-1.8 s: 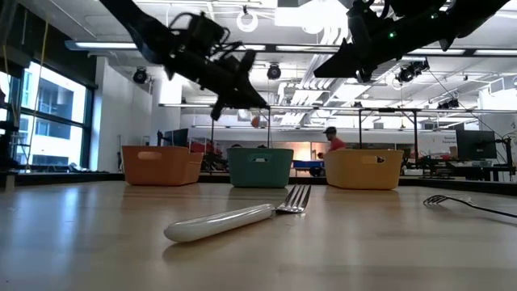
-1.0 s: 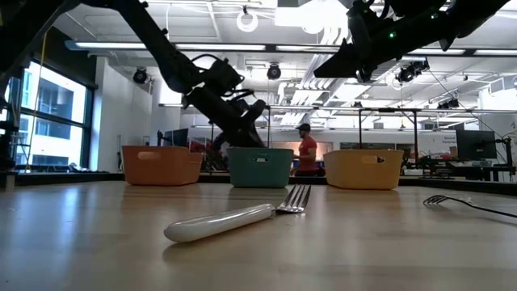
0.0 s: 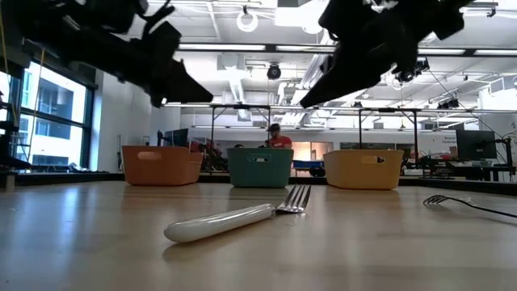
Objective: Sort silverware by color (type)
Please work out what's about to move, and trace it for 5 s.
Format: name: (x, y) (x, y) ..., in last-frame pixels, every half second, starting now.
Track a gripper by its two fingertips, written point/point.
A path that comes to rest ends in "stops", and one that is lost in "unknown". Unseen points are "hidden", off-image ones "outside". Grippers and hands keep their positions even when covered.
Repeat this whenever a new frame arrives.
white-handled fork: (240, 216) (240, 216) (240, 216) (233, 214) (265, 202) (286, 194) (289, 194) (292, 193) (294, 193) hidden hidden
robot's left gripper: (213, 99)/(213, 99) (197, 108)/(197, 108) stops
robot's right gripper: (303, 104)/(303, 104) (311, 179)/(290, 177) (278, 193)/(260, 191) (281, 224)/(271, 222) (305, 208)/(304, 208) (299, 156)/(299, 156) (289, 191)/(294, 192) (307, 202)/(309, 202) (317, 214)/(317, 214) (319, 157)/(319, 157) (352, 125)/(352, 125)

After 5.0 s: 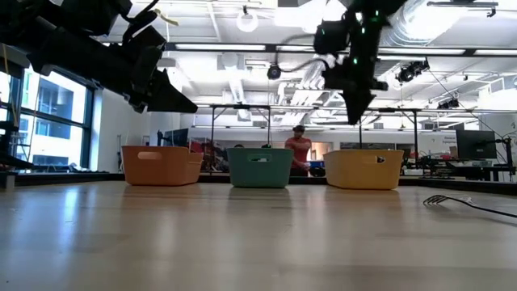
black fork: (474, 206) (474, 206) (474, 206) (474, 206) (474, 206) (467, 203) (442, 201) (431, 204) (431, 204) (399, 200) (276, 153)
robot's left gripper: (197, 109)/(197, 109) (196, 111)/(196, 111) (196, 110)/(196, 110) (196, 111)/(196, 111) (196, 111)/(196, 111) (196, 111)/(196, 111) (198, 107)/(198, 107) (194, 94)/(194, 94) (194, 95)/(194, 95) (202, 109)/(202, 109) (209, 101)/(209, 99)
robot's right gripper: (352, 125)/(352, 125) (362, 166)/(362, 166) (354, 154)/(361, 154) (357, 99)/(359, 100) (440, 155)/(449, 160) (450, 209)/(465, 213) (370, 179)/(371, 180) (358, 169)/(359, 171) (396, 197)/(402, 196) (350, 200)/(350, 200) (261, 145)/(261, 145)

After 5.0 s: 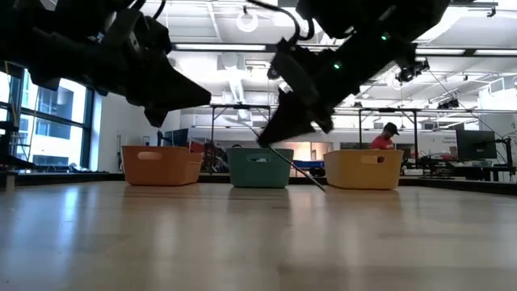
black fork: (276, 153) (237, 53) (235, 38) (232, 27) (215, 47) (179, 107) (172, 140) hidden hidden hidden hidden
robot's left gripper: (209, 101)/(209, 99) (216, 70)/(214, 57) (234, 24)/(232, 6) (240, 1)/outside (227, 40)/(227, 40) (185, 109)/(185, 108) (168, 152)/(168, 152) (165, 157)/(168, 157) (190, 115)/(190, 115) (168, 75)/(168, 75) (149, 67)/(149, 67)
robot's right gripper: (261, 145)/(261, 145) (226, 38)/(226, 38) outside outside outside (262, 29)/(262, 29) (272, 65)/(272, 65) (280, 84)/(280, 84) (285, 84)/(285, 84) (329, 100)/(329, 100) (373, 93)/(373, 93)

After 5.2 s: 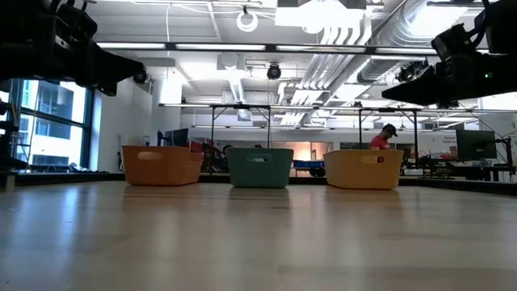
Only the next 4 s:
robot's left gripper: (143, 68)/(143, 68) (135, 75)/(135, 75) (140, 79)/(140, 79) stops
robot's right gripper: (382, 94)/(382, 94) (393, 87)/(393, 87) (389, 104)/(389, 104) stops

